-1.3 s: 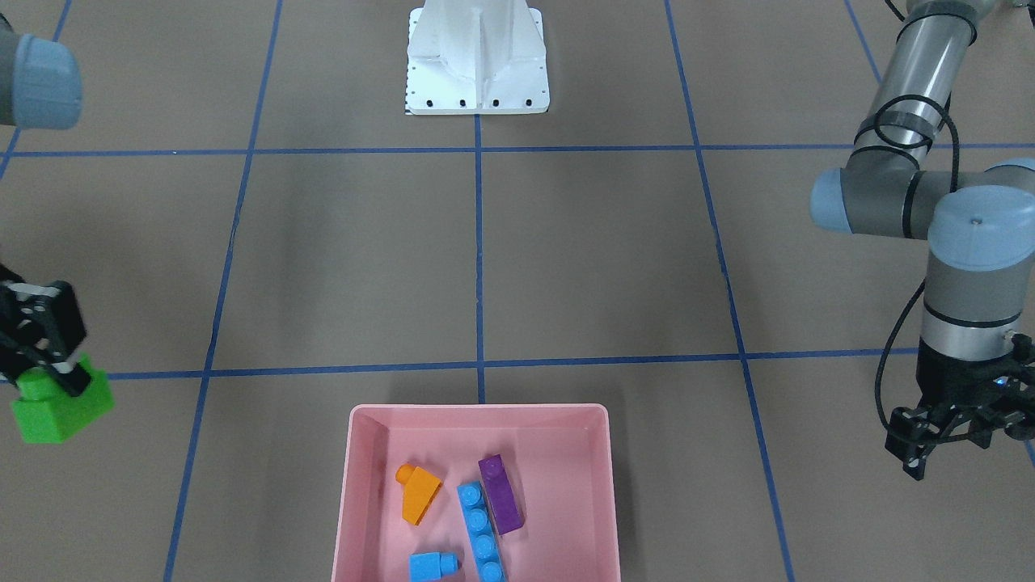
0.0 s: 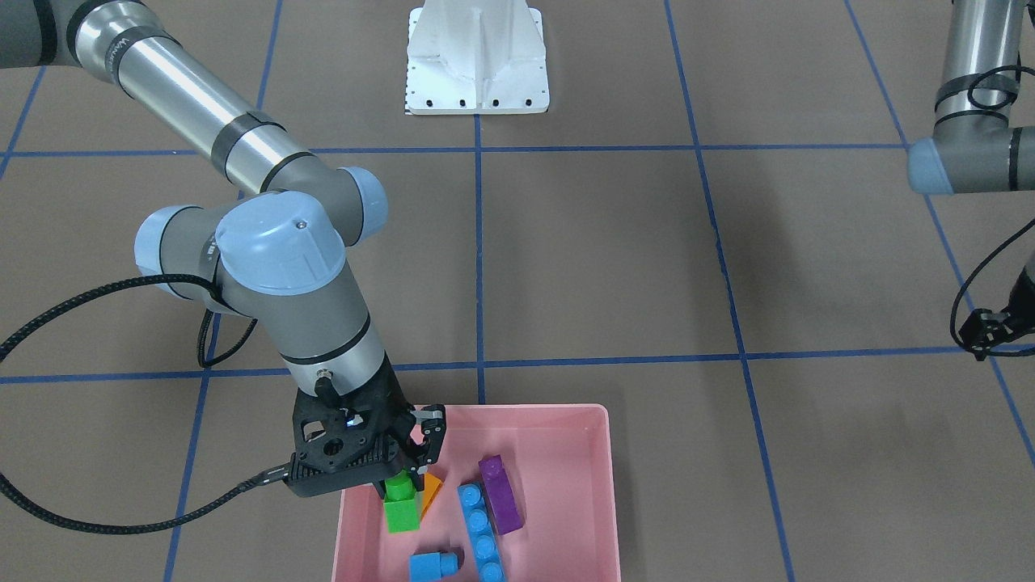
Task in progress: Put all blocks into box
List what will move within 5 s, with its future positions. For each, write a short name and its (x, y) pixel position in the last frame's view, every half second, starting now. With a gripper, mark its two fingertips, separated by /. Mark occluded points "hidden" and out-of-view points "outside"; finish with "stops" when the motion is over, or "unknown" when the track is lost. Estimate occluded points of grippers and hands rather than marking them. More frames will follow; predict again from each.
green block: (401, 503) (410, 519) (418, 535) (425, 548) stops
robot's left gripper: outside/(977, 362) outside/(977, 265) outside/(967, 214) outside/(1009, 193) outside outside outside outside outside outside outside
robot's right gripper: (420, 486)/(390, 493) (421, 486)/(389, 493) (410, 489)/(328, 508) (177, 458)/(96, 482) outside outside outside outside outside outside outside

